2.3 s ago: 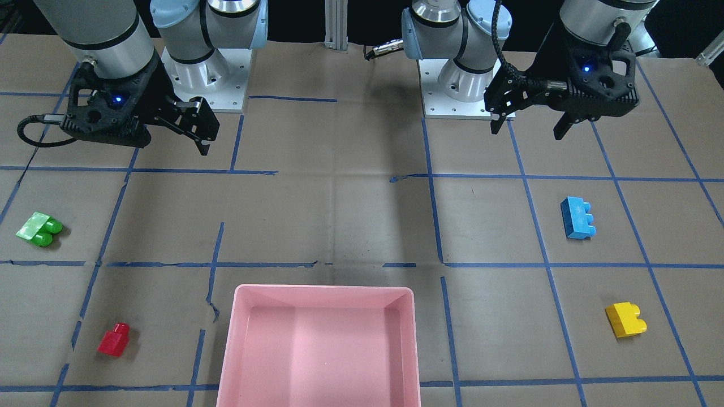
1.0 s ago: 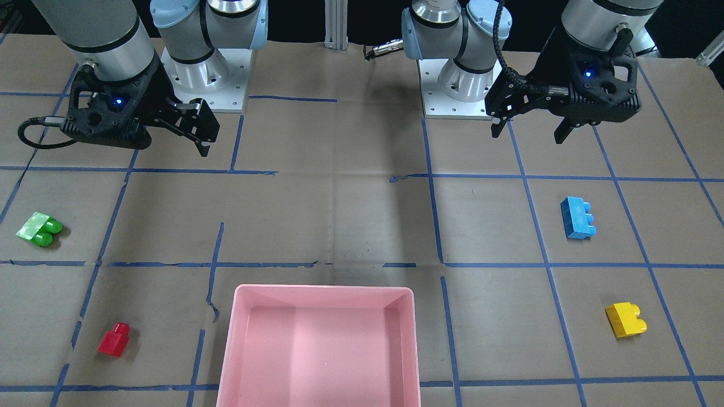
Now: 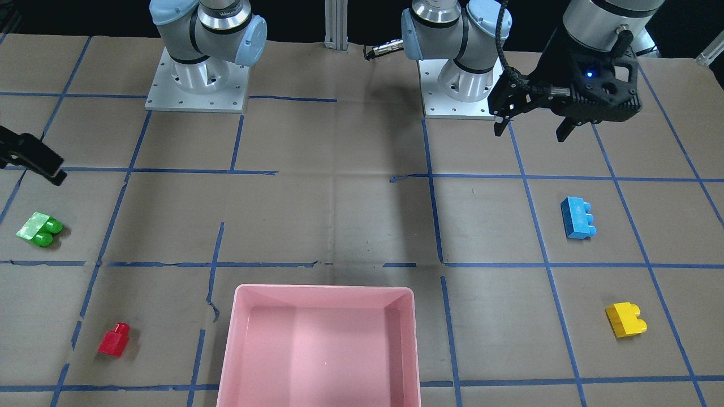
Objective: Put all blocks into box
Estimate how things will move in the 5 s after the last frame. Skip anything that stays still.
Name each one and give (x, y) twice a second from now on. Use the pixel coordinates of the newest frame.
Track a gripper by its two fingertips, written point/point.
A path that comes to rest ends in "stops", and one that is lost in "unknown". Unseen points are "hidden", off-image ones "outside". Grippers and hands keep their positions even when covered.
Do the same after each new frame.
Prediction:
green block: (41, 230) (41, 230) (41, 230) (41, 230) (41, 230) (39, 229) (23, 228) (8, 227) (3, 243) (95, 278) (132, 302)
blue block: (578, 218) (578, 218) (578, 218) (578, 218) (578, 218) (578, 218) (578, 218) (578, 218) (577, 216) (579, 228) (533, 261)
robot's left gripper: (556, 140)/(500, 135) (604, 155)/(554, 153) (639, 191)/(594, 182) (630, 209)/(589, 196) (612, 220)/(574, 209) (593, 218)/(559, 208) (595, 222)/(561, 213) (594, 222)/(561, 213) (580, 221)/(572, 218) (584, 231)/(577, 229) (558, 261)/(551, 260)
robot's right gripper: (63, 181)/(12, 165) outside outside (32, 232)/outside (51, 236)/(19, 216) (56, 238)/(27, 222) (54, 235)/(32, 223) (21, 236)/outside (9, 255)/outside (102, 285)/(66, 276) (211, 307)/(178, 299)

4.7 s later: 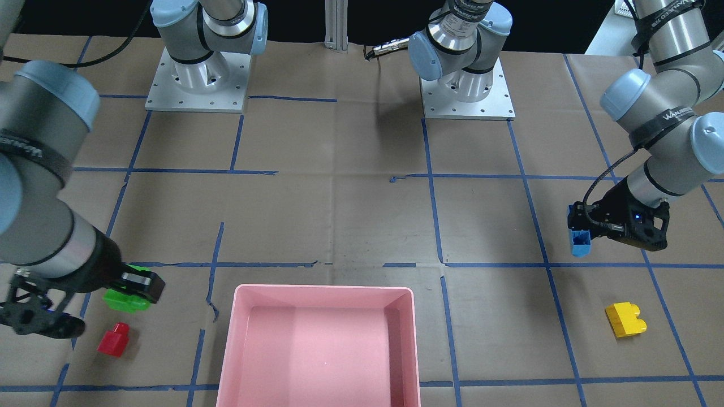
green block: (129, 292) (134, 308) (136, 320) (131, 320) (135, 321) (183, 324) (231, 327) (276, 330) stops
blue block: (579, 232) (505, 277) (443, 316) (410, 337) (384, 354) stops
yellow block: (626, 320) (626, 320) (626, 320) (626, 320) (626, 320) (626, 320) (626, 320) (626, 320) (626, 322) (627, 324) (567, 336)
robot's left gripper: (580, 240)/(573, 238) (533, 279)/(525, 279) (436, 323)/(428, 324) (405, 336)/(383, 340) (461, 329)/(413, 337) (577, 311)/(530, 317) (648, 311)/(605, 315) (655, 316)/(615, 316) (640, 317)/(612, 317) (634, 322)/(608, 321) (578, 328)/(550, 331)
robot's right gripper: (153, 295)/(119, 286) (212, 310)/(178, 304) (159, 320)/(123, 316) (152, 320)/(116, 317) (163, 319)/(127, 315) (262, 311)/(228, 305) (309, 326)/(277, 321) (315, 336)/(266, 329) (284, 342)/(233, 336) (186, 350)/(134, 341) (130, 332)/(85, 318)

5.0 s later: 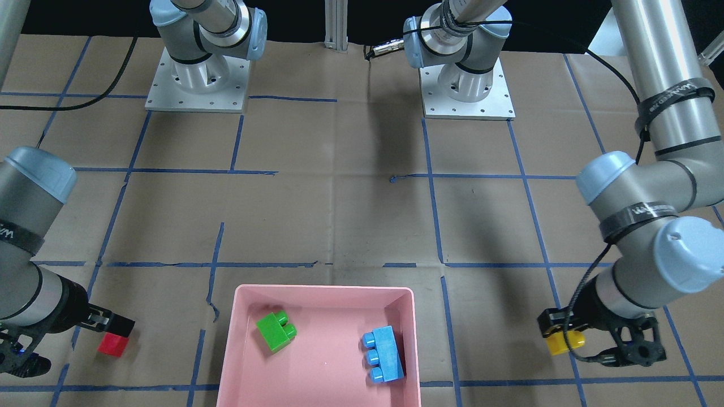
yellow block: (563, 337) (476, 342) (388, 348) (358, 344) (337, 340) stops
red block: (114, 340) (114, 340) (114, 340) (112, 343) (113, 347) (127, 354) (191, 351) (279, 342) (301, 344) stops
robot's left gripper: (573, 328)/(544, 332) (466, 331)/(441, 347) (394, 326)/(368, 345) (403, 305)/(362, 329) (452, 252)/(403, 262) (480, 209)/(426, 206) (500, 177)/(445, 172) (508, 164)/(454, 161) (521, 156)/(466, 155) stops
robot's right gripper: (130, 332)/(86, 318) (136, 339)/(95, 325) (140, 341)/(103, 327) (135, 339)/(114, 331) (122, 345)/(107, 340) (102, 354)/(85, 347) (213, 341)/(193, 337) (298, 330)/(271, 325) (307, 333)/(258, 323) (278, 330)/(226, 322) (219, 272)/(160, 269)

